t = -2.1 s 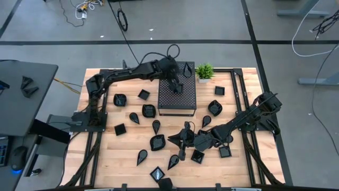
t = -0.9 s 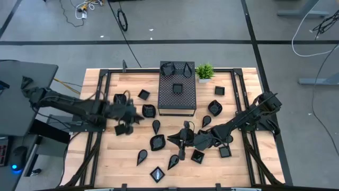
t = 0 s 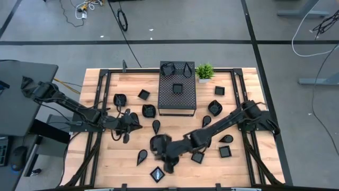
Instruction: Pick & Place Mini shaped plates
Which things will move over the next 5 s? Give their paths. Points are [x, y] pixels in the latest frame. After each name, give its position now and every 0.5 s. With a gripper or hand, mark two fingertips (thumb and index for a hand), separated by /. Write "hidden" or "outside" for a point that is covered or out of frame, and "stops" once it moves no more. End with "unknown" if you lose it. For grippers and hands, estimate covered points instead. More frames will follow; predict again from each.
black square mini plate: [157, 175] [157, 175] [156, 173] [156, 172] [155, 170] [161, 133] [167, 101] [173, 92] [176, 88] stops
robot's right gripper: [155, 162]/[155, 159] [162, 183]/[159, 179] [165, 179]/[162, 176] [163, 176]/[162, 175] [161, 172]/[160, 171] [162, 156]/[162, 156] [172, 98]/[172, 98] [180, 93]/[180, 93] stops

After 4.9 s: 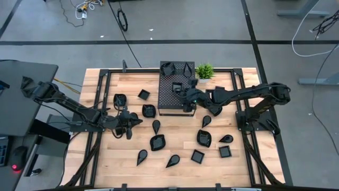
robot's right gripper: [180, 91]/[180, 91] [181, 91]/[181, 90] [179, 92]/[180, 89] [174, 95]/[174, 92] [176, 93]/[176, 93] [187, 128]/[187, 128] [219, 133]/[220, 132] [223, 138]/[223, 133] [225, 140]/[224, 137] [225, 140]/[224, 137] [228, 140]/[227, 137]

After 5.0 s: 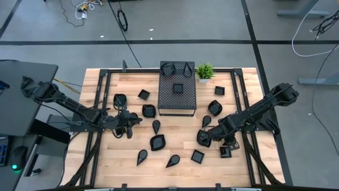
black teardrop mini plate: hidden hidden hidden [227, 141] [217, 135] [193, 97] [186, 74] [186, 69] stops
robot's right gripper: [228, 140]/[227, 137] [228, 141]/[227, 139] [228, 142]/[227, 139] [229, 140]/[229, 140] [221, 135]/[221, 135] [193, 92]/[193, 92] [187, 68]/[187, 68] stops

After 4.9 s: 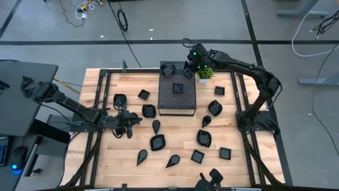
black leaf-shaped mini plate: [157, 143] [157, 143] [157, 143] [157, 143] [157, 143] [157, 143] [157, 143] [157, 143] [157, 142] [155, 134] [156, 105]
robot's right gripper: [190, 68]/[190, 68] [190, 68]/[190, 68] [189, 69]/[191, 67] [181, 77]/[182, 77] [171, 112]/[171, 112] [165, 150]/[165, 150] [162, 151]/[163, 146] [163, 150]/[161, 145] [161, 149]/[161, 148] [156, 150]/[156, 150] [158, 105]/[158, 105]

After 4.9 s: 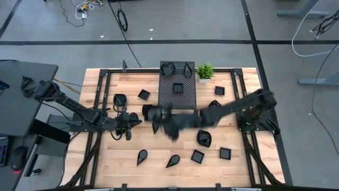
black leaf-shaped mini plate: [154, 115] [165, 67] [166, 68] stops
human hand: outside [195, 190]/[200, 188] [185, 185]/[194, 183] [187, 183]/[197, 181] [188, 184]/[197, 182] [189, 187]/[195, 184] [190, 189]/[194, 185] outside outside outside outside
robot's left gripper: [142, 121]/[142, 122] [142, 121]/[142, 121] [142, 118]/[142, 119] [142, 117]/[142, 118] [142, 116]/[142, 117] [142, 116]/[142, 117] [142, 115]/[143, 115] stops
robot's right gripper: [156, 121]/[156, 120] [167, 74]/[167, 74] [168, 75]/[168, 75] [169, 75]/[169, 74] [171, 74]/[170, 72] [171, 69]/[171, 66] [172, 66]/[173, 65] [175, 65]/[175, 65] [174, 67]/[174, 67] stops

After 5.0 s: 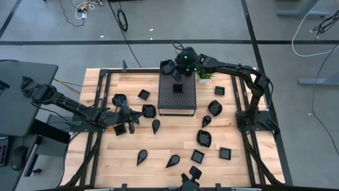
black square mini plate: [198, 157] [198, 157] [198, 157] [198, 157] [198, 157] [198, 157] [197, 156] [190, 142] [177, 107] [175, 89] [177, 88]
robot's right gripper: [174, 68]/[174, 68] [173, 64]/[173, 64] [160, 94]/[160, 94] [167, 141]/[167, 141] [188, 166]/[189, 161] [196, 165]/[197, 160] [196, 161]/[196, 161] [193, 160]/[193, 160] [171, 118]/[171, 118] [178, 89]/[178, 89] [178, 90]/[178, 90]

